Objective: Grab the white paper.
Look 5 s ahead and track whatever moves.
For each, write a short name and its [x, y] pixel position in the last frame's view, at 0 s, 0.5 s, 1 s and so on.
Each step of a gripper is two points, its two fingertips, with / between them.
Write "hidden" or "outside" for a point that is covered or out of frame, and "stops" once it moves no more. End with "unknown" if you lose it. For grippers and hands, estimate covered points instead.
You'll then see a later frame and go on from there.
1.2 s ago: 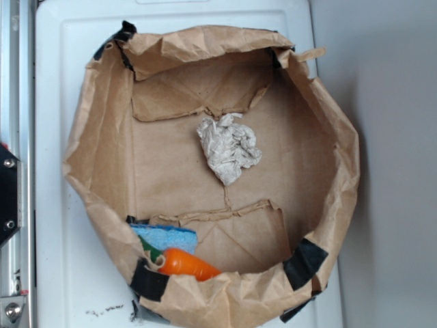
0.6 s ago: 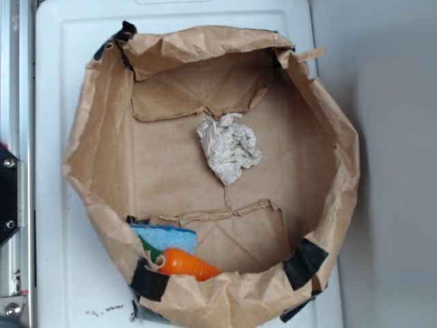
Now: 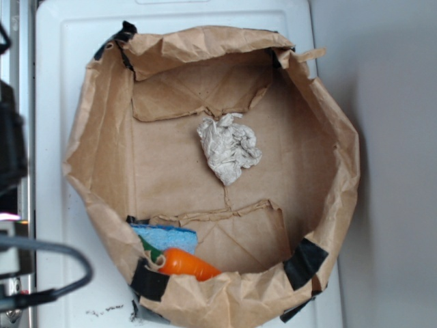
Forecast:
black robot gripper: [16, 245]/[12, 157] [61, 237]/[56, 150] [115, 238]/[107, 150] [168, 239]/[157, 149] [219, 230]/[206, 142] [240, 201]/[225, 120] [252, 191]/[237, 114] [262, 188]/[247, 113] [267, 183]/[260, 108] [244, 173]/[259, 100] [222, 162]/[249, 95]

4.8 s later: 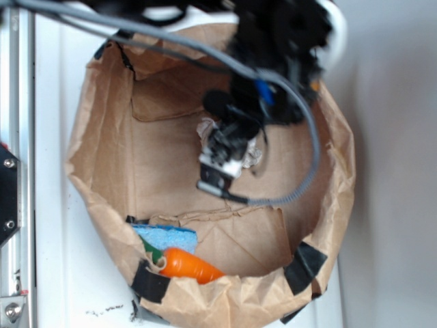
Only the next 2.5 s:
crumpled white paper: [228, 148] [228, 148] [228, 148] [229, 148] [231, 150] [218, 119]
black robot gripper: [223, 166]/[251, 97] [221, 160]/[247, 96] [219, 172]/[244, 109] [224, 181]/[244, 127] [232, 171]/[242, 140] [225, 137]/[238, 109]

